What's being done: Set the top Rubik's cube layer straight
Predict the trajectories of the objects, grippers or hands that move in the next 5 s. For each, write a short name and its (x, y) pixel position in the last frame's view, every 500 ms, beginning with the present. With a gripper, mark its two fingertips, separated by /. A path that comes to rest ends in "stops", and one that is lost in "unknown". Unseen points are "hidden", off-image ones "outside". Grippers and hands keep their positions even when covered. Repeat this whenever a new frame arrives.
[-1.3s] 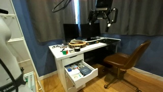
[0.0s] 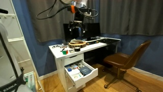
gripper: (82, 36)/(72, 35) (75, 38)/(66, 37) (76, 38)/(66, 37) (71, 37)/(63, 38) (68, 39)/(62, 41) (68, 39)/(62, 41) (66, 41)/(62, 43) (65, 45)/(62, 47) (64, 48)/(62, 50) (65, 49)/(63, 51) (66, 50)/(63, 52)

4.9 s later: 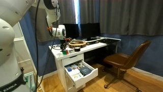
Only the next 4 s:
gripper: (65, 49)/(63, 51) (66, 50)/(64, 53) (66, 51)/(64, 53) (65, 51)/(64, 53) (65, 50)/(63, 52) (65, 47)/(62, 49) (64, 46)/(59, 47) (62, 45)/(55, 46) (61, 43)/(54, 44)

